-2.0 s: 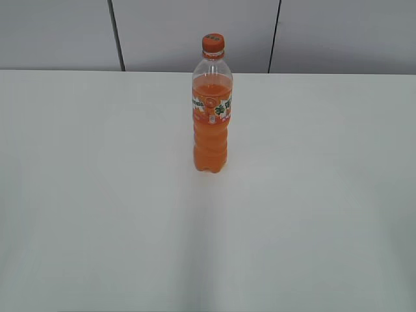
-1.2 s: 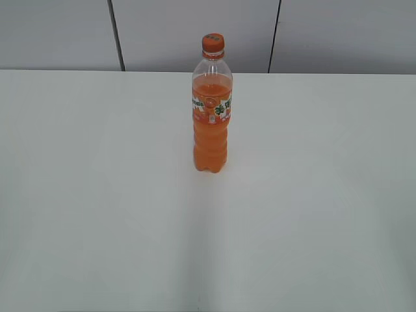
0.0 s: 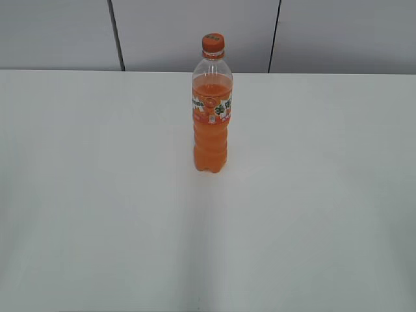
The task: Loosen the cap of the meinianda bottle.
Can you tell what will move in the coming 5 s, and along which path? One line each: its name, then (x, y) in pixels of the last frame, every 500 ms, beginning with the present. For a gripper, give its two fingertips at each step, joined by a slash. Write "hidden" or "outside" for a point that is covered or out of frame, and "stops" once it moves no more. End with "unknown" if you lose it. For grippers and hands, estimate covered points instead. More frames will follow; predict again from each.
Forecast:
orange soda bottle: (211, 111) (211, 111) (211, 111) (211, 111) (211, 111) (211, 111) (211, 111) (211, 111) (211, 111) (211, 111) (223, 118)
orange bottle cap: (213, 43) (213, 43) (213, 43) (213, 43) (213, 43) (213, 43) (213, 43) (213, 43) (213, 43) (213, 43) (226, 50)
robot's left gripper: outside outside outside outside (73, 71)/(91, 80) (131, 99)/(145, 118) (180, 111)/(191, 131) (206, 121)/(216, 142) (210, 120)/(221, 141) (214, 124)/(221, 138) (225, 132)/(231, 147)

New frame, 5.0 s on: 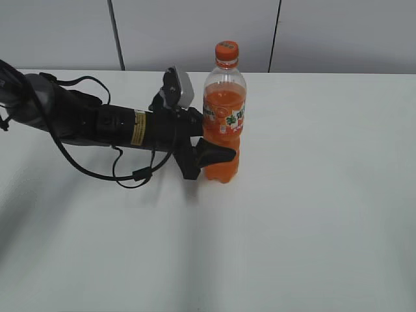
orange soda bottle: (224, 119) (261, 147) (265, 157) stops
orange bottle cap: (227, 51) (271, 77) (278, 86) stops
robot's left gripper: (228, 134)/(234, 150) (263, 159)/(267, 179) (265, 173)/(267, 194) stops
robot's right gripper: outside outside outside outside outside (294, 51)/(329, 47) (268, 63)/(302, 56) (268, 70)/(302, 62) (263, 90)/(295, 82) (267, 91)/(289, 85) (269, 91)/(286, 85)

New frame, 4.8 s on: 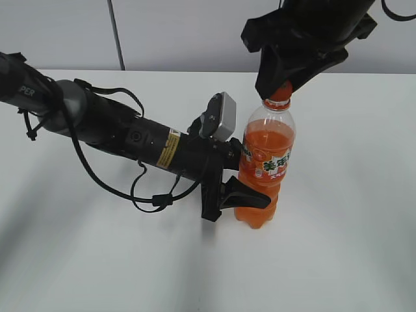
orange bottle cap: (278, 89) (278, 88) (279, 87) (278, 81) (285, 59) (332, 32) (403, 68) hidden (383, 165) (374, 174) (364, 183)
robot's right gripper: (268, 90)/(287, 85) (270, 93)/(284, 83) (283, 97)/(280, 78) (281, 93)/(270, 75) (291, 72)/(280, 51) (322, 26)/(343, 19) (395, 62)/outside outside (388, 160)/(405, 158) (364, 181)/(380, 180) (357, 183)/(372, 182)

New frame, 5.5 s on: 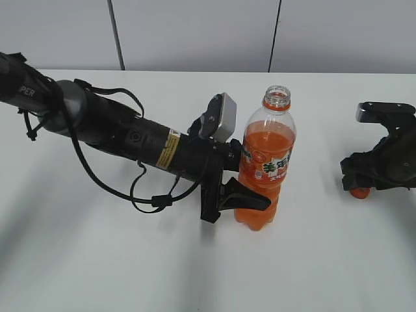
robot's left gripper: (265, 176)/(266, 197) (265, 178)/(265, 201) (250, 180)/(248, 209) (220, 144)/(219, 171) (185, 92)/(194, 115) (102, 28)/(124, 50) (29, 50)/(57, 67) (14, 48)/(45, 61) (6, 55)/(38, 62) outside/(3, 95) outside
robot's right gripper: (351, 187)/(378, 185) (349, 189)/(380, 187) (352, 179)/(383, 176) (360, 152)/(393, 149) (364, 131)/(397, 125) (377, 91)/(411, 82) (383, 63)/outside (403, 45)/outside outside outside outside

